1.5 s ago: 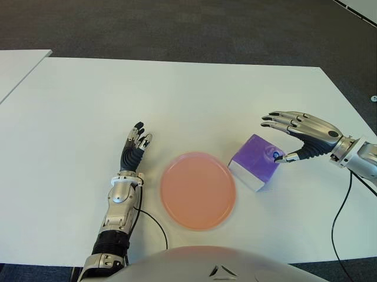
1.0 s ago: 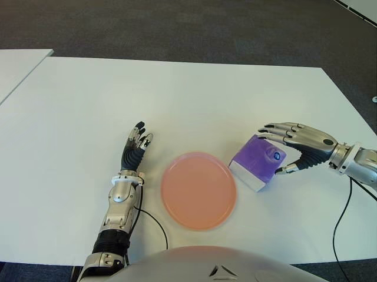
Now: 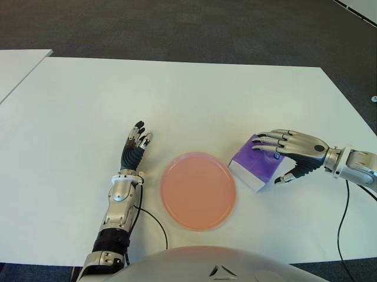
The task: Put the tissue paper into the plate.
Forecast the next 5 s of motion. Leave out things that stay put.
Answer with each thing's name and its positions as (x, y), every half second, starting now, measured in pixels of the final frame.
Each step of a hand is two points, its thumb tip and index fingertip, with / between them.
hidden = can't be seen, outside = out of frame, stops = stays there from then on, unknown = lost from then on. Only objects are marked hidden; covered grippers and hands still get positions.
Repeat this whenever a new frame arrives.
purple tissue pack: (257, 162) (256, 162) (255, 162) (255, 162) (251, 160) (246, 155) (241, 150) (238, 147) (238, 147) (239, 149) (240, 150)
right robot hand: (274, 183)/(252, 147) (272, 185)/(249, 150) (269, 187)/(247, 152) (267, 188)/(245, 153) (260, 187)/(240, 151) (251, 183)/(234, 147) (247, 179)/(229, 144) (246, 178)/(225, 142) (244, 178)/(226, 141) (239, 176)/(229, 140) (234, 174)/(230, 140)

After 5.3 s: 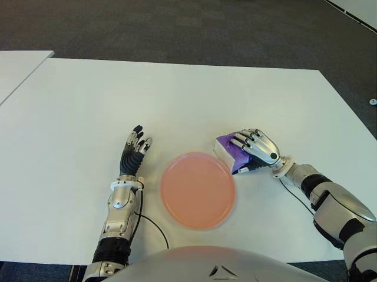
purple tissue pack: (239, 151) (239, 151) (240, 152) (240, 141) (240, 130) (240, 119) (226, 136) (211, 153) (197, 173) (189, 179) (187, 179)
right robot hand: (232, 173)/(230, 140) (232, 173)/(231, 140) (233, 173)/(232, 140) (233, 162)/(234, 128) (233, 150)/(235, 116) (233, 138)/(237, 103) (224, 156)/(220, 122) (214, 173)/(204, 140) (203, 192)/(189, 160) (197, 198)/(182, 165) (194, 198)/(179, 165)

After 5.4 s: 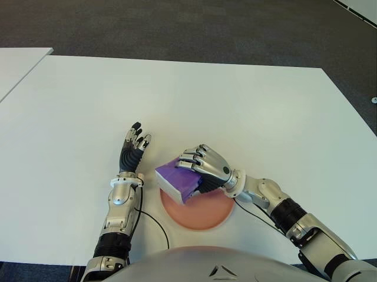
purple tissue pack: (183, 179) (182, 182) (182, 187) (184, 188) (186, 186) (189, 182) (196, 180) (199, 183) stops
right robot hand: (190, 196)/(176, 164) (189, 200)/(170, 165) (190, 205)/(163, 167) (190, 210)/(164, 165) (189, 212)/(169, 161) (192, 204)/(175, 151) (196, 192)/(181, 138) (203, 187)/(179, 137) (213, 172)/(188, 131) (243, 145)/(227, 112) (272, 117)/(266, 92)

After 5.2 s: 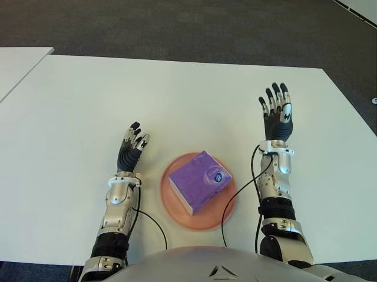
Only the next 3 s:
right robot hand: (284, 106)/(282, 84) (274, 115)/(274, 102) (256, 134)/(259, 119) (239, 131)/(244, 117) (234, 133)/(238, 118) (231, 137)/(237, 121) (230, 140)/(237, 121)

